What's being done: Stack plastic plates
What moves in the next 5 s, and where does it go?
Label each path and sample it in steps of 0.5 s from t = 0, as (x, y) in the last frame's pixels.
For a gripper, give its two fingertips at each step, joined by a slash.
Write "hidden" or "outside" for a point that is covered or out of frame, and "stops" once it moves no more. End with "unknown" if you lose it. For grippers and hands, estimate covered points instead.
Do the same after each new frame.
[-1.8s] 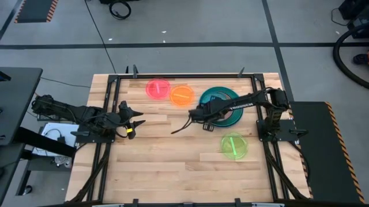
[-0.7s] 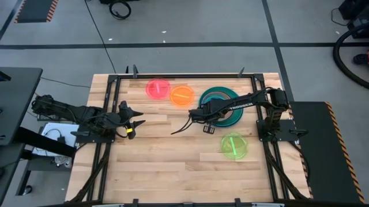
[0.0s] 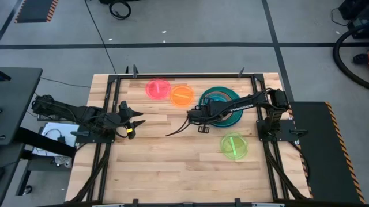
orange plastic plate: (182, 95) (182, 95) (182, 95) (182, 95) (183, 95) (185, 95) (195, 99) (207, 102) (215, 105) stops
robot's right gripper: (202, 117)/(203, 112) (188, 117)/(188, 112) (186, 110)/(186, 106) (187, 108)/(186, 104) (187, 106)/(187, 105) (188, 107)/(188, 107) (196, 108)/(196, 107) (211, 115)/(211, 114) (213, 119)/(214, 116) (217, 120)/(218, 117) (187, 119)/(187, 115)

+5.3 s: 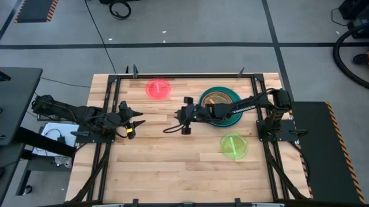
robot's left gripper: (143, 114)/(145, 121) (143, 114)/(146, 121) (141, 113)/(143, 120) (138, 114)/(141, 120) (133, 101)/(138, 105) (126, 96)/(131, 99) (126, 97)/(131, 100) (127, 98)/(131, 101) (128, 97)/(132, 100) (131, 95)/(135, 98) (131, 94)/(136, 97)
robot's right gripper: (174, 116)/(175, 113) (168, 115)/(169, 112) (159, 105)/(160, 102) (157, 103)/(158, 98) (158, 101)/(160, 95) (161, 103)/(162, 98) (170, 98)/(169, 93) (176, 92)/(173, 87) (167, 98)/(165, 93) (160, 100)/(160, 97) (168, 100)/(168, 97)

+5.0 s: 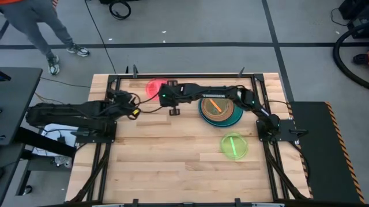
pink plastic plate: (158, 89) (158, 89) (158, 89) (159, 89) (158, 89) (155, 89) (159, 92) (163, 94) (167, 98) (171, 104) (172, 108)
robot's left gripper: (131, 94)/(136, 97) (142, 96)/(145, 99) (151, 99)/(152, 103) (153, 98)/(154, 102) (153, 98)/(154, 101) (153, 101)/(153, 101) (158, 103)/(158, 103) (161, 105)/(161, 105) (166, 110)/(166, 110) (167, 117)/(167, 117) (167, 121)/(167, 121)
robot's right gripper: (168, 100)/(168, 97) (194, 93)/(194, 91) (199, 95)/(199, 93) (201, 100)/(202, 97) (200, 104)/(200, 102) (200, 106)/(200, 103) (194, 103)/(194, 101) (192, 104)/(192, 101) (191, 107)/(190, 105) (185, 116)/(185, 111) (179, 120)/(177, 114)

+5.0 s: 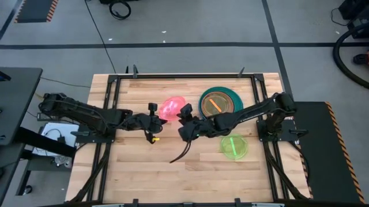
pink plastic plate: (172, 108) (173, 106) (187, 101) (197, 103) (207, 106) (213, 108) (215, 107) stops
robot's left gripper: (167, 121)/(167, 121) (168, 119)/(168, 119) (180, 113)/(180, 113) (195, 115)/(195, 115) (201, 118)/(201, 118) (202, 117)/(202, 117) (204, 113)/(204, 114) (206, 110)/(204, 114) (191, 109)/(189, 113) (183, 114)/(183, 118) (175, 126)/(175, 130)
robot's right gripper: (179, 120)/(177, 114) (183, 113)/(182, 108) (198, 116)/(199, 110) (206, 113)/(209, 107) (207, 116)/(210, 109) (205, 119)/(208, 112) (204, 119)/(207, 113) (205, 120)/(207, 114) (213, 129)/(215, 122) (214, 127)/(215, 120) (212, 123)/(214, 118)

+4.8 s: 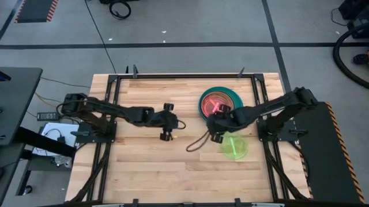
green plastic plate: (234, 145) (234, 145) (234, 145) (234, 145) (234, 145) (234, 145) (234, 145) (234, 145) (233, 146) (227, 144) (216, 129)
robot's left gripper: (178, 120)/(178, 124) (172, 131)/(171, 136) (169, 134)/(168, 138) (172, 135)/(171, 139) (173, 130)/(172, 134) (175, 120)/(175, 124) (176, 115)/(176, 119) (174, 116)/(175, 120) (175, 117)/(175, 122) (171, 122)/(171, 127) (172, 128)/(172, 132)
robot's right gripper: (212, 126)/(213, 121) (212, 120)/(213, 116) (215, 121)/(215, 117) (221, 140)/(220, 135) (225, 151)/(225, 146) (238, 161)/(237, 157) (245, 163)/(244, 159) (243, 160)/(242, 156) (241, 158)/(240, 157) (234, 159)/(234, 159) (224, 141)/(224, 141)

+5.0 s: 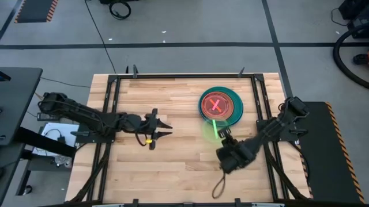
green plastic plate: (216, 129) (219, 108) (214, 103) stops
robot's left gripper: (172, 128)/(172, 132) (171, 131)/(171, 136) (171, 128)/(171, 132) (168, 126)/(168, 130) (166, 126)/(166, 130) (161, 117)/(161, 121) (153, 113)/(153, 117) (147, 113)/(148, 117) (145, 114)/(146, 118) stops
robot's right gripper: (224, 141)/(224, 141) (222, 120)/(222, 119) (217, 118)/(217, 117) (219, 117)/(218, 113) (217, 117)/(217, 113) (213, 116)/(214, 112) (218, 107)/(219, 103) (227, 105)/(227, 101) (229, 102)/(229, 99) stops

